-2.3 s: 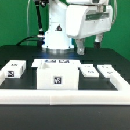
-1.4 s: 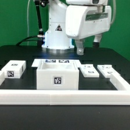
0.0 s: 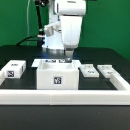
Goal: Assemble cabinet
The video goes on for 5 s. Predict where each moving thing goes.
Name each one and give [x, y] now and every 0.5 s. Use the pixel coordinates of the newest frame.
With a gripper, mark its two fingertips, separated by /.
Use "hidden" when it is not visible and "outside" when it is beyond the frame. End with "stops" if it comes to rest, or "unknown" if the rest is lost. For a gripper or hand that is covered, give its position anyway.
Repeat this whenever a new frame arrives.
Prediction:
white cabinet body: [58, 74] [58, 74] [58, 74] [58, 74] [58, 74] [57, 73] [57, 73] [60, 74] [65, 76] [74, 80] [80, 80]
gripper: [68, 61]/[66, 56] [66, 63]/[65, 57] [65, 63]/[64, 57] [64, 66]/[63, 59] [64, 71]/[63, 64] [64, 69]/[64, 65] [64, 67]/[64, 67] [64, 67]/[64, 67] [69, 70]/[69, 70] [78, 74]/[78, 73] [82, 75]/[82, 74]

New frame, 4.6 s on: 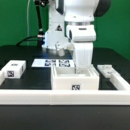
white cabinet body: [74, 80] [81, 80] [99, 81] [100, 81] stops
gripper: [78, 74]/[77, 73] [85, 75]/[85, 74] [99, 75]/[98, 75] [102, 76]/[102, 75] [103, 78]/[100, 73] [105, 80]/[99, 72] [103, 72]/[98, 64] [107, 60]/[102, 55] [110, 63]/[105, 58] [112, 66]/[107, 61] [110, 72]/[106, 65]

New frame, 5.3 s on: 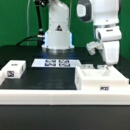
white cabinet door: [108, 71] [108, 71] [109, 71] [105, 67] [98, 61] [97, 62] [99, 62] [99, 62] [100, 62] [99, 63] [101, 65]
gripper: [110, 72]/[106, 66] [108, 70]/[107, 68] [107, 69]/[107, 69] [105, 63]/[105, 62] [97, 58]/[97, 58] [96, 59]/[96, 58] [97, 60]/[97, 59] [98, 59]/[98, 59] [99, 60]/[99, 59] [98, 60]/[98, 59] [102, 64]/[101, 64]

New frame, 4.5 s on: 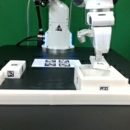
white cabinet body: [100, 81] [99, 81] [99, 81] [98, 81] [95, 80] stops
white cabinet door: [99, 63] [101, 65] [103, 68] [104, 71] [104, 74] stops
gripper: [98, 60]/[98, 59] [102, 64]/[101, 64] [102, 64]/[101, 64] [104, 68]/[103, 67] [102, 70]/[101, 70] [101, 70]/[101, 69] [102, 72]/[100, 68] [104, 74]/[99, 66] [100, 59]/[96, 54] [95, 55]/[93, 51] [92, 56]/[90, 51]

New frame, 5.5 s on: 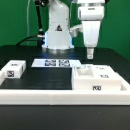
white cabinet door: [103, 74] [103, 74] [103, 74] [103, 74] [103, 74] [103, 74] [103, 74] [103, 74] [104, 74] [105, 74] [106, 75]
white cabinet door: [90, 71] [90, 71] [90, 71] [89, 71] [89, 71] [88, 68] [84, 58] [82, 59] [82, 62] [83, 63] [84, 64]
gripper: [90, 58]/[89, 53] [90, 65]/[88, 60] [88, 70]/[87, 63] [88, 69]/[87, 66] [87, 68]/[87, 67] [87, 67]/[87, 67] [84, 54]/[84, 53] [80, 56]/[81, 55] [82, 58]/[82, 58] [82, 59]/[82, 58] [82, 60]/[81, 59]

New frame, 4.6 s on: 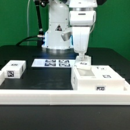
white cabinet body: [96, 81] [98, 81] [99, 81] [100, 81] stops
white cabinet door: [105, 74] [106, 75] [107, 75] [109, 75] stops
white cabinet door: [83, 63] [84, 64] [84, 64] [88, 68] [88, 68] [91, 72] [91, 74] stops
gripper: [82, 59]/[82, 58] [82, 60]/[81, 60] [82, 61]/[82, 60] [85, 64]/[85, 64] [85, 65]/[85, 64] [87, 69]/[87, 68] [88, 70]/[88, 70] [89, 72]/[86, 68] [90, 75]/[85, 66] [84, 63]/[86, 58] [82, 61]/[88, 56]

